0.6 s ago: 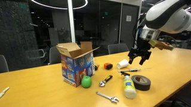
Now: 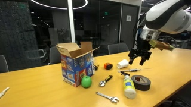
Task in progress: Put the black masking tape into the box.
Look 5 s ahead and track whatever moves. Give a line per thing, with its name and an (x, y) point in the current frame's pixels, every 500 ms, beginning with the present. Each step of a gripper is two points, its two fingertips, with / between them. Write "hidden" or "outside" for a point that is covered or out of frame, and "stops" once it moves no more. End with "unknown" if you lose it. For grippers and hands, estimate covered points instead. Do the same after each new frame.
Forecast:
black tape roll: (141, 83) (141, 83) (141, 83) (141, 83) (141, 83) (141, 83) (141, 83) (140, 82) (136, 70) (130, 56) (115, 41)
spray bottle with yellow label: (129, 86) (129, 86) (129, 86) (129, 86) (129, 86) (129, 86) (129, 86) (129, 86) (127, 86) (125, 86) (124, 85)
gripper: (140, 65)/(131, 64) (147, 73)/(137, 74) (155, 80)/(145, 83) (155, 76)/(146, 80) (155, 77)/(146, 80) (152, 77)/(143, 79) (150, 82)/(143, 83) (147, 83)/(144, 83) (146, 75)/(142, 75) (137, 56)/(134, 57) (123, 41)/(119, 42)

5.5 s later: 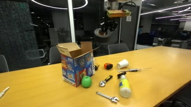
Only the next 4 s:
black tape roll: (103, 34) (92, 37) (81, 40) (74, 47) hidden hidden hidden hidden hidden
gripper: (110, 36)/(107, 36) (99, 37)/(95, 37) (88, 43)/(84, 42) (82, 49)/(76, 48) (85, 48)/(74, 47) (98, 40)/(87, 40) (117, 34)/(106, 36) (132, 45)/(118, 45) (148, 62)/(132, 63)

